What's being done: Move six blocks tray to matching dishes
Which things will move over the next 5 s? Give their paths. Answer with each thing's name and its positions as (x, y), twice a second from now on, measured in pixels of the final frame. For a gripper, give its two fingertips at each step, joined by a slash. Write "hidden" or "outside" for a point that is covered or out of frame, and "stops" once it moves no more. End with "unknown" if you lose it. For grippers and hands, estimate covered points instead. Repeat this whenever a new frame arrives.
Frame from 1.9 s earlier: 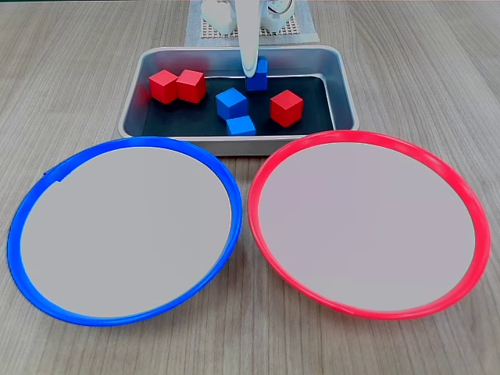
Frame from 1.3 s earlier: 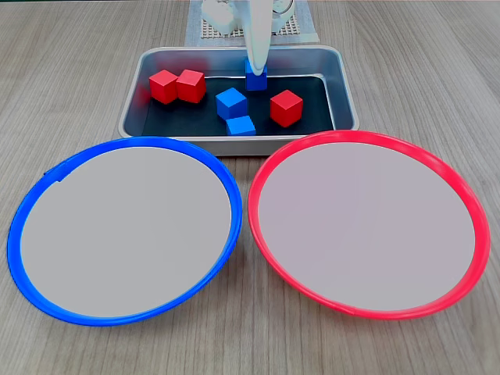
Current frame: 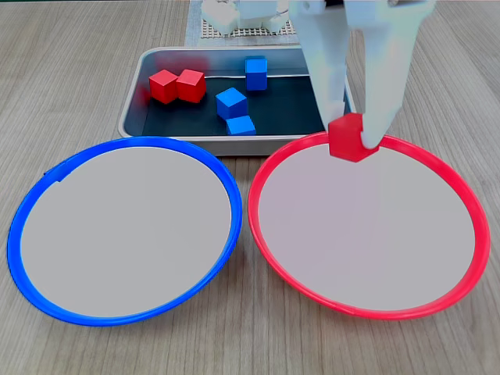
red cube: (353, 138) (382, 244) (366, 240) stops
blue cube: (231, 105) (231, 105) (231, 104) (221, 114) (180, 169) (139, 224) (115, 257) stops
blue cube: (241, 131) (241, 131) (241, 131) (241, 131) (241, 131) (241, 131) (241, 131) (238, 108) (201, 113) (150, 194) (147, 225)
white robot gripper: (332, 130)/(370, 147) (317, 131)/(355, 138) (220, 81)/(249, 94) (210, 105)/(238, 113) (203, 97)/(231, 103) (195, 90)/(224, 92) (202, 103)/(236, 100) (218, 108)/(257, 101) (182, 109)/(220, 113) (138, 146)/(170, 156) (187, 84)/(205, 83)

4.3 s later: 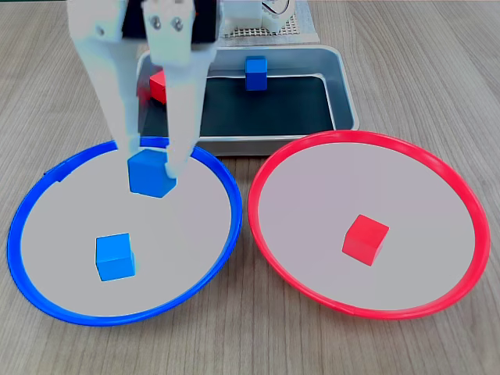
blue cube: (152, 173) (147, 225) (147, 225) (147, 225) (147, 225) (146, 225) (143, 224) (140, 224) stops
blue cube: (256, 73) (256, 73) (256, 73) (255, 74) (236, 83) (178, 126) (171, 174) (165, 222) (162, 241) stops
white robot gripper: (130, 159)/(173, 177) (149, 127)/(165, 126) (227, 46)/(250, 44) (237, 65)/(270, 64) (220, 89)/(251, 91) (159, 112)/(198, 119) (177, 81)/(204, 84) (195, 49)/(210, 49) (185, 44)/(190, 39) (174, 66)/(180, 54) (180, 85)/(187, 68)

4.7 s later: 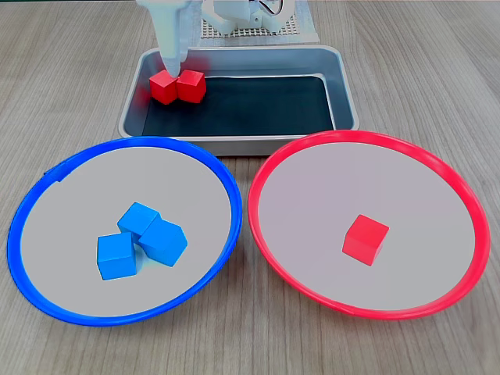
red cube: (191, 86) (198, 86) (222, 93) (270, 109) (317, 125) (344, 153) (339, 199) (336, 226) stops
red cube: (164, 87) (165, 87) (165, 87) (165, 87) (165, 87) (165, 87) (165, 87) (165, 87) (165, 87) (250, 104) (356, 124)
white robot gripper: (174, 77)/(182, 62) (183, 90)/(190, 72) (208, 103)/(219, 87) (255, 113)/(278, 110) (303, 123)/(337, 133) (295, 110)/(330, 126) (205, 64)/(224, 73) (151, 47)/(164, 54) (151, 73)/(172, 84) (233, 95)/(265, 103) (337, 117)/(380, 119)

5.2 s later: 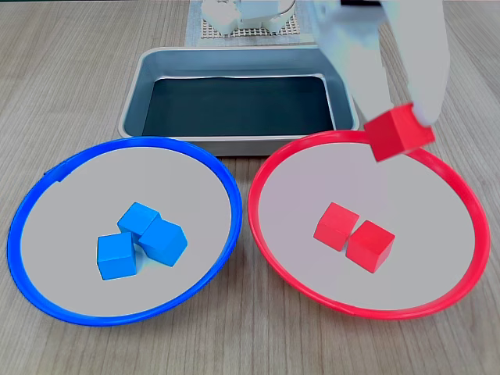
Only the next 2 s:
red cube: (398, 132) (389, 247) (387, 270) stops
white robot gripper: (378, 126)/(426, 125) (251, 49)/(299, 51) (236, 54)/(261, 53) (248, 75)/(248, 70) (248, 76)/(248, 70)

